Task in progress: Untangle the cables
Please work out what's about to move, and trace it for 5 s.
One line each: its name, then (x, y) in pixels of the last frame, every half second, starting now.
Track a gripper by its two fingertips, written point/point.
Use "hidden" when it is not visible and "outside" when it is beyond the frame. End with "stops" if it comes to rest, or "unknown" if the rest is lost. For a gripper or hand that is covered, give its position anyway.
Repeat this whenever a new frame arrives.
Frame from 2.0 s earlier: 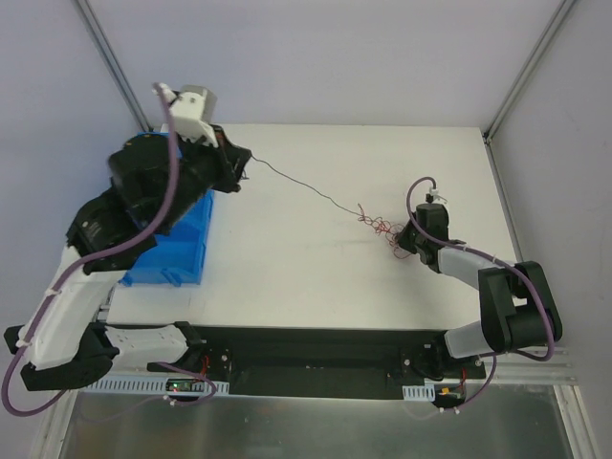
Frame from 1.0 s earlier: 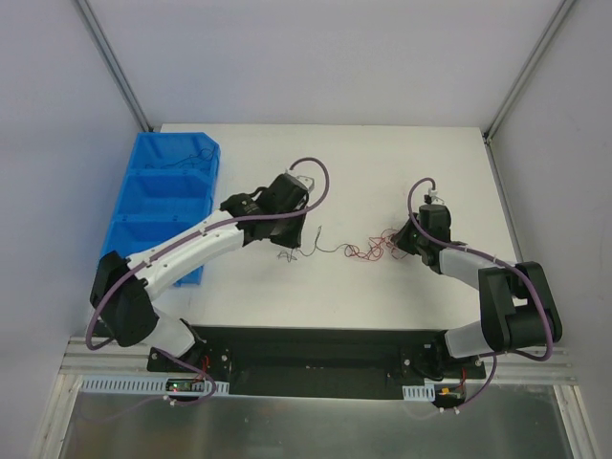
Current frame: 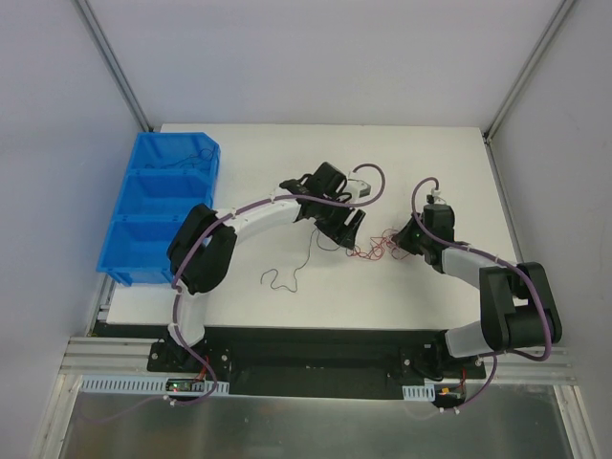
thin black cable: (302, 265) (302, 265) (302, 265) (292, 259) (281, 254) (276, 246) (295, 209) (269, 247) stops
thin red cable: (381, 246) (381, 246) (381, 246) (388, 243) (395, 240) (397, 239) (395, 239) (391, 239) (389, 238) stops
thin white cable: (398, 239) (398, 239) (398, 235) (404, 238) (411, 240) (413, 240) (409, 240) (406, 240) (403, 240) stops
robot's left gripper: (340, 235)/(354, 247) (341, 241)/(349, 250) (343, 244)/(347, 248) (337, 248)/(337, 249) (317, 227)/(317, 227) (287, 208)/(288, 209) (315, 172)/(316, 172) (287, 248)/(288, 248) (265, 236)/(295, 237) (251, 239)/(282, 239) (258, 245)/(281, 246)
robot's right gripper: (395, 238)/(395, 238) (394, 239)/(394, 239) (392, 239)/(392, 239) (393, 239)/(393, 239) (408, 240)/(408, 240) (414, 242)/(414, 242) (407, 243)/(407, 243) (401, 244)/(401, 244) (399, 244)/(399, 244) stops

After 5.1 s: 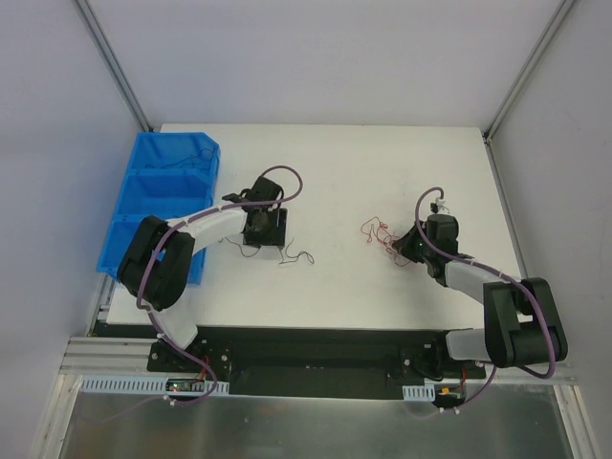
thin black cable: (272, 251) (277, 239) (250, 208) (218, 173) (186, 139) (179, 150) (182, 160) (182, 162) (180, 163) (182, 162) (187, 161)
robot's left gripper: (261, 246)/(281, 247) (271, 236)/(272, 236) (246, 129)/(247, 129) (199, 98)/(200, 98) (179, 120)/(180, 120) (165, 137)/(165, 137) (149, 150)/(149, 149) (136, 152)/(137, 152) (128, 155)/(128, 154) (144, 146)/(146, 145) (162, 160)/(185, 145)

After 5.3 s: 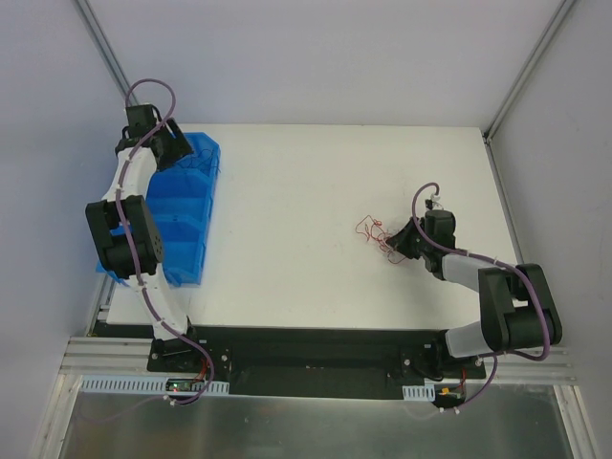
thin black cable: (191, 161) (197, 160) (197, 162) (198, 163) (198, 164) (201, 164) (202, 164) (206, 166) (208, 166) (206, 165) (202, 163)
robot's left gripper: (175, 162)/(193, 151) (199, 160)/(216, 156) (204, 167)/(211, 165) (208, 169)/(215, 168) (214, 169)/(215, 169) (212, 170)/(220, 168) (215, 168)/(217, 168) (218, 171)/(220, 171) (223, 173)/(224, 173) (224, 169)/(241, 169) (223, 177)/(243, 166)

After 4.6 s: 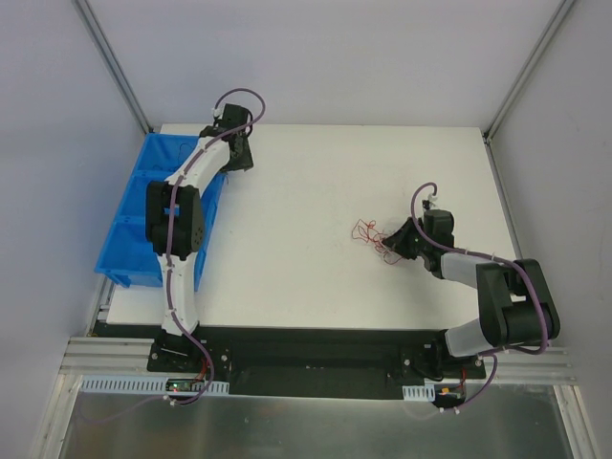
thin black cable: (206, 164) (201, 163) (196, 163) (196, 163) (196, 163) (196, 163) (196, 163) (194, 160) (171, 125) (165, 140) (167, 153)
robot's left gripper: (227, 171)/(242, 169) (223, 180)/(245, 167) (221, 187)/(233, 175) (224, 177)/(229, 171) (204, 154)/(225, 141) (183, 151)/(202, 139) (193, 156)/(203, 150) (192, 154)/(192, 154) (155, 100)/(156, 100) (153, 103)/(154, 103) (153, 132)/(154, 131)

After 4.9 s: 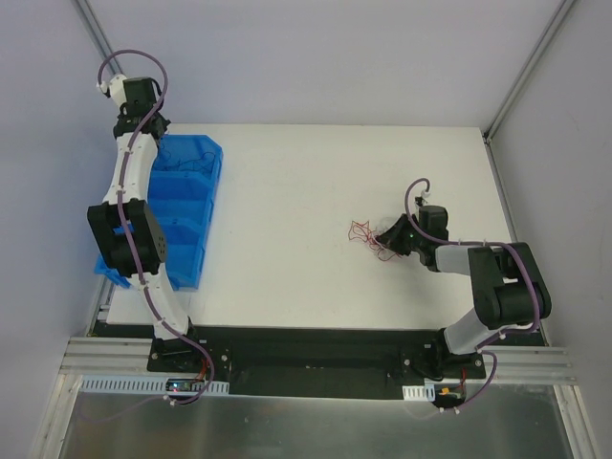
thin red cable: (373, 239) (372, 238) (372, 238) (367, 241) (354, 248) (341, 255) (340, 265) (339, 265) (338, 266) (333, 265) (331, 270)
thin white cable: (383, 233) (383, 233) (382, 232) (377, 236) (364, 246) (351, 257) (342, 267) (341, 267) (339, 268) (335, 269) (331, 273)
robot's left gripper: (153, 129)/(154, 128) (155, 158)/(155, 157) (146, 152)/(147, 151) (153, 145)/(153, 143) (156, 156)/(167, 130) (268, 213)/(286, 204) (313, 268)/(328, 272) (332, 250)/(343, 252) (323, 257)/(332, 260) (317, 244)/(333, 251) (319, 268)/(323, 270)
robot's right gripper: (376, 240)/(376, 240) (375, 239)/(375, 239) (374, 239)/(374, 239) (374, 238)/(374, 238) (367, 241)/(367, 241) (344, 250)/(344, 250) (358, 267)/(368, 267) (358, 270)/(369, 270) (353, 267)/(358, 267) (345, 264)/(353, 264) (355, 261)/(355, 261)

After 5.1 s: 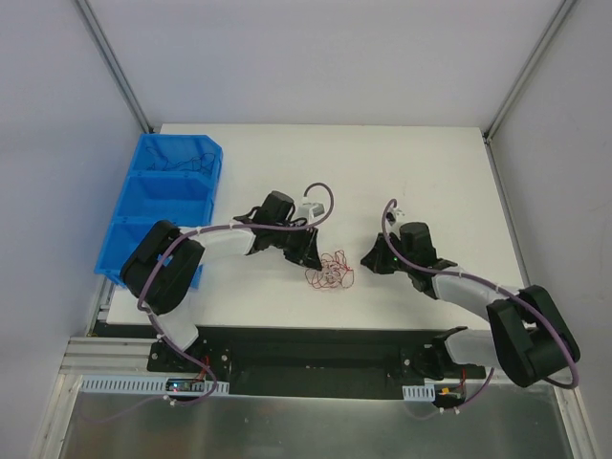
thin red cable: (330, 271) (329, 271) (326, 272) (326, 272) (330, 265) (332, 256) (331, 249) stops
thin white cable: (330, 273) (329, 275) (326, 276) (327, 277) (329, 270) (330, 261) (325, 256) stops
robot's left gripper: (320, 266)/(323, 267) (311, 267)/(317, 269) (301, 272)/(310, 275) (308, 274)/(309, 274) (318, 256)/(319, 256) (321, 229)/(322, 229) (290, 182)/(296, 187) (305, 230)/(325, 228) (320, 232)/(327, 230) (328, 224)/(329, 224) (335, 203)/(335, 203)
robot's right gripper: (362, 261)/(362, 261) (344, 267)/(353, 265) (333, 270)/(342, 267) (335, 270)/(346, 265) (323, 263)/(338, 254) (338, 243)/(342, 243) (369, 244)/(372, 244) (356, 239)/(361, 239) (351, 240)/(355, 240) (342, 243)/(351, 243) (329, 243)/(339, 241)

